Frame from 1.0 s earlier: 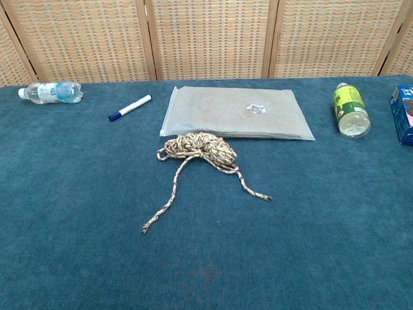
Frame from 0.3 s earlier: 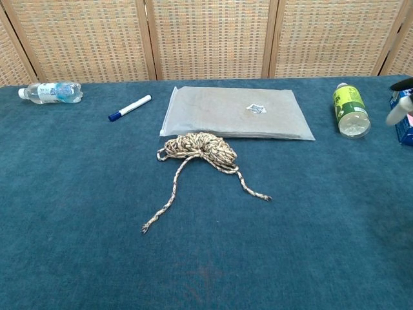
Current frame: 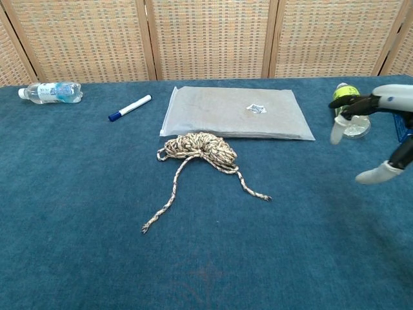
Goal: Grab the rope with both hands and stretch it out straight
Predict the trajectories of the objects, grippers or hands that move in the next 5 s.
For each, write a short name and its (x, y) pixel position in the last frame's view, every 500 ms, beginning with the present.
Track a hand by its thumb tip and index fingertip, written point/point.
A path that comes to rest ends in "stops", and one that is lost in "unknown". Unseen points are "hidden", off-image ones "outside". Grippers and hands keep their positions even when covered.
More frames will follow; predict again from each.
left robot hand: outside outside outside outside outside outside outside (55, 193)/(85, 158) (111, 211)/(135, 189) (139, 226)/(159, 213) (146, 229)/(159, 221)
right robot hand: (357, 179)/(334, 142) (282, 192)/(271, 164) (262, 200)/(257, 177) (257, 203)/(254, 184) (259, 198)/(259, 190) (259, 188)/(260, 185) (259, 173)/(259, 170) (263, 170)/(263, 167) (262, 169)/(261, 166) (260, 168)/(260, 165) (259, 167)/(259, 164)

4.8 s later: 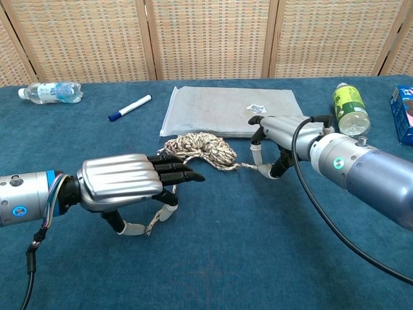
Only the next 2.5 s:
beige braided rope bundle: (200, 154) (200, 154) (201, 153) (203, 152) (207, 154) (209, 156)
left robot hand: (144, 230)/(161, 219) (150, 229)/(155, 226) (120, 195)/(124, 194) (83, 160)/(86, 160) (38, 142)/(41, 140) (24, 141)/(28, 139)
right robot hand: (259, 167)/(259, 165) (260, 165)/(261, 163) (281, 150)/(281, 147) (310, 136)/(308, 133) (354, 135)/(352, 133) (367, 141)/(367, 138)

